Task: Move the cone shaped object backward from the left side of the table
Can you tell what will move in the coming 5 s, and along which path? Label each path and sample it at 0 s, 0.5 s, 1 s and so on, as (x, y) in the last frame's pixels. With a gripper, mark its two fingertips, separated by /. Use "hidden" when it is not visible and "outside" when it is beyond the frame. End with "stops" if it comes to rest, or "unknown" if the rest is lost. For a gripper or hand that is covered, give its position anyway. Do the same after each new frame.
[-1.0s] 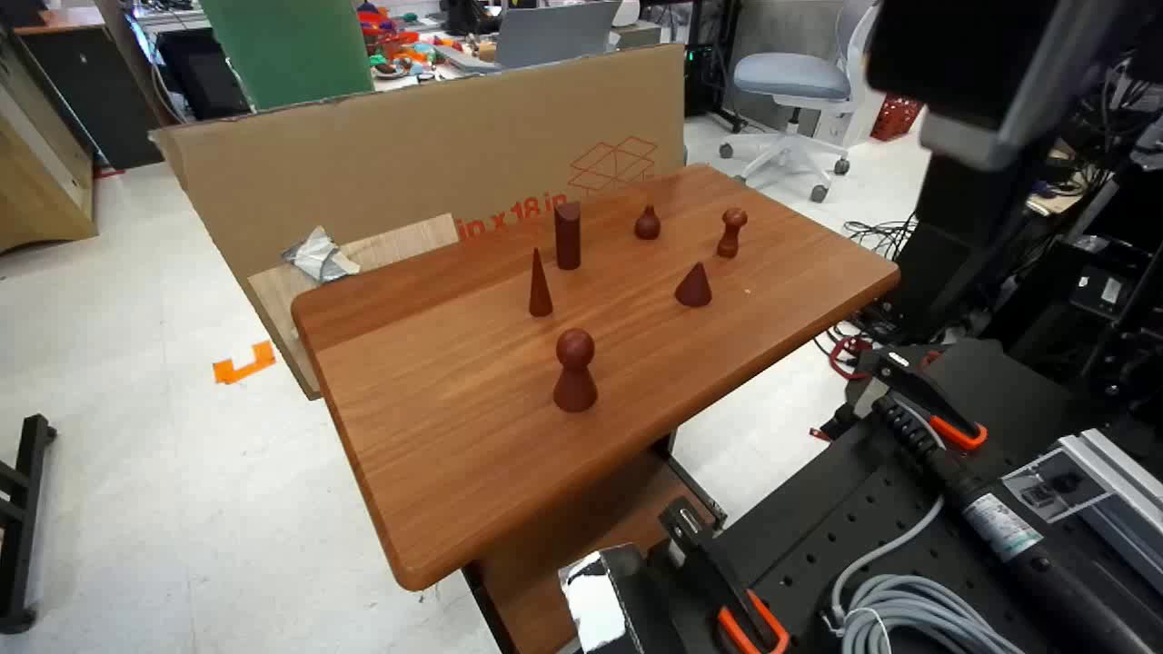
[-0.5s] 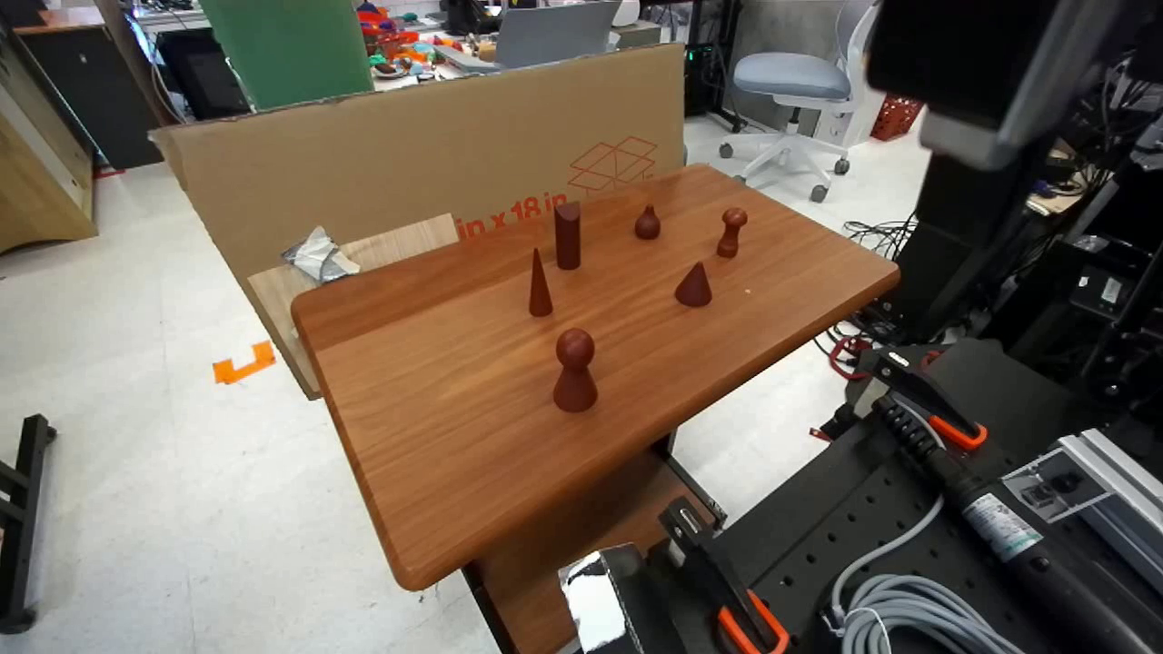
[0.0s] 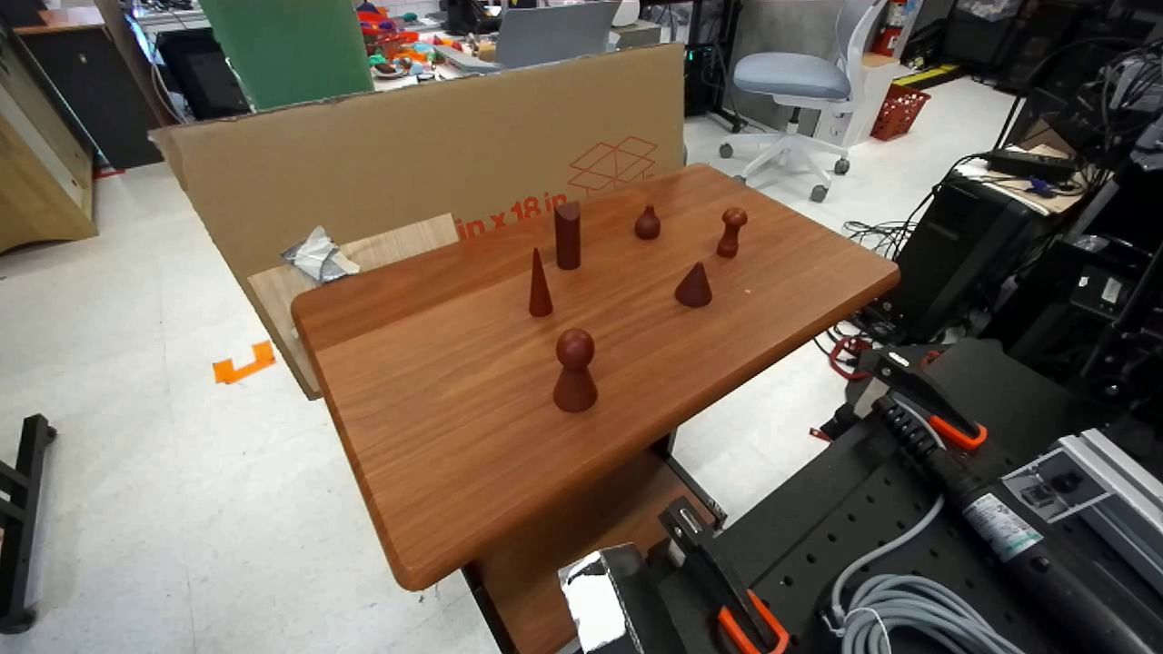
slender dark red cone: (540, 289) (540, 289) (540, 289) (540, 289) (540, 289) (540, 289) (544, 294) (552, 303) (559, 312) (620, 352) (678, 346)
black robot gripper: outside outside outside (455, 167)/(573, 140) (473, 214)/(580, 183) (491, 261)/(587, 227) (510, 286)/(586, 255) (529, 290)/(577, 271) (547, 295)/(568, 286) (611, 330)/(625, 324) (671, 325)/(686, 319)

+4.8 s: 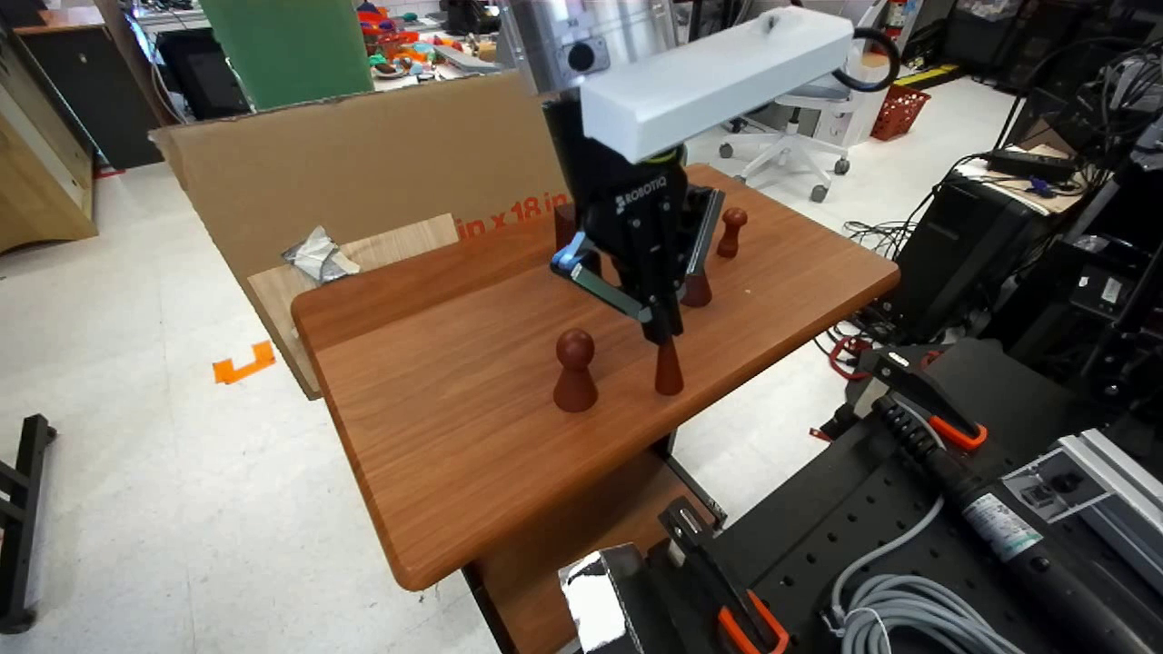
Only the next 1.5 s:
slender dark red cone: (667, 363) (694, 321) (693, 314) (670, 320)
black robot gripper: (660, 342)/(674, 334) (688, 301)/(703, 295) (688, 303)/(702, 298) (662, 307)/(685, 295)

